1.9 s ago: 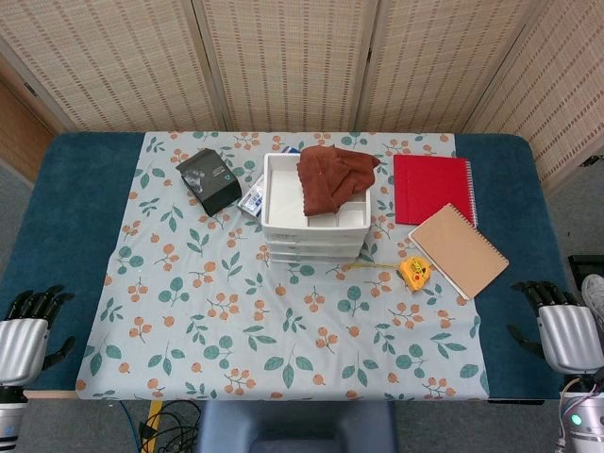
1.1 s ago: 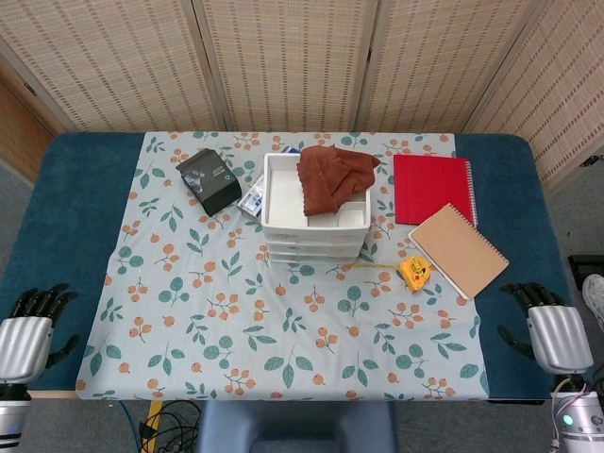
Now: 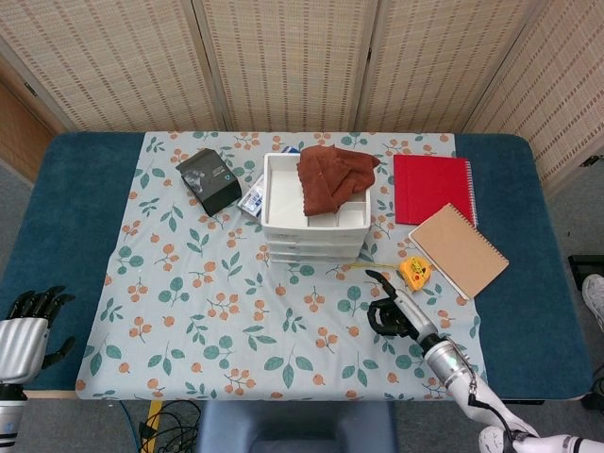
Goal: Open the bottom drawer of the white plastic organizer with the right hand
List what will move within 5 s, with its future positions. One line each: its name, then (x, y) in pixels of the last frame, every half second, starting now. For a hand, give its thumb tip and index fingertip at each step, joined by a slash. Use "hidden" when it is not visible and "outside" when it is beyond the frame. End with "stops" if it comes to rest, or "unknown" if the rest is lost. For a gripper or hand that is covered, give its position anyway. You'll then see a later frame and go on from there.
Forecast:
right robot hand: (372, 309)/(366, 272) (341, 303)/(340, 269) (319, 297)/(321, 266) (310, 290)/(313, 261) (304, 288)/(305, 260) (301, 287)/(302, 260) (299, 287)/(299, 260) (299, 288)/(300, 261) (300, 289)/(298, 263) (301, 297)/(297, 270) (304, 305)/(301, 275)

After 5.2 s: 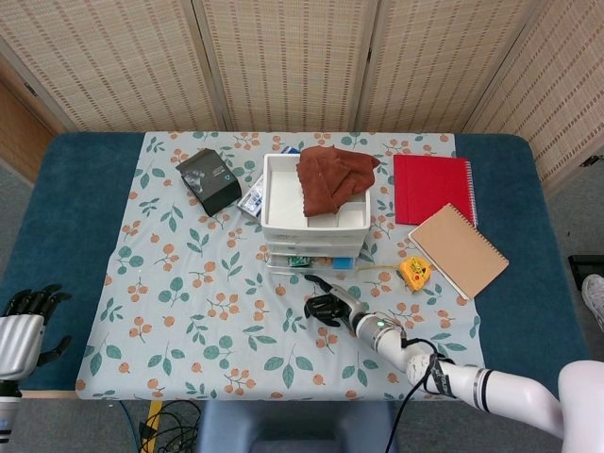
clear plastic drawer: (311, 250) (311, 250) (311, 250) (311, 256) (311, 265) (311, 280) stops
small green circuit board: (299, 260) (299, 260) (299, 260) (299, 265) (298, 275) (297, 291) stops
right robot hand: (307, 308)/(305, 277) (323, 300)/(317, 266) (331, 297)/(327, 264) (335, 302)/(329, 271) (338, 313)/(327, 284) (339, 330)/(327, 302) (343, 327)/(333, 296) (329, 300)/(309, 274) (314, 301)/(287, 275) (301, 297)/(278, 277) (297, 298)/(277, 281)

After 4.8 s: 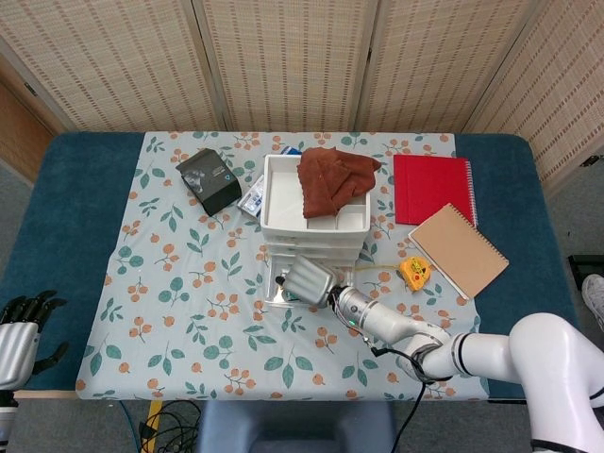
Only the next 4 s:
small green circuit board: (297, 293) (297, 293) (297, 293) (297, 293) (296, 291) (304, 294) (333, 327) (330, 330) (330, 332)
left robot hand: (67, 343)/(67, 302) (68, 344)/(68, 302) (70, 344)/(70, 302) (71, 343)/(71, 302) (72, 342)/(72, 300) (77, 339)/(79, 299) (89, 339)/(92, 299) (78, 344)/(81, 302) (82, 337)/(85, 297)
right robot hand: (297, 297)/(277, 279) (296, 299)/(278, 284) (296, 299)/(279, 285) (296, 299)/(279, 285) (295, 298)/(277, 282) (305, 300)/(290, 284) (334, 331)/(322, 315) (333, 334)/(318, 316) (398, 310)/(379, 273)

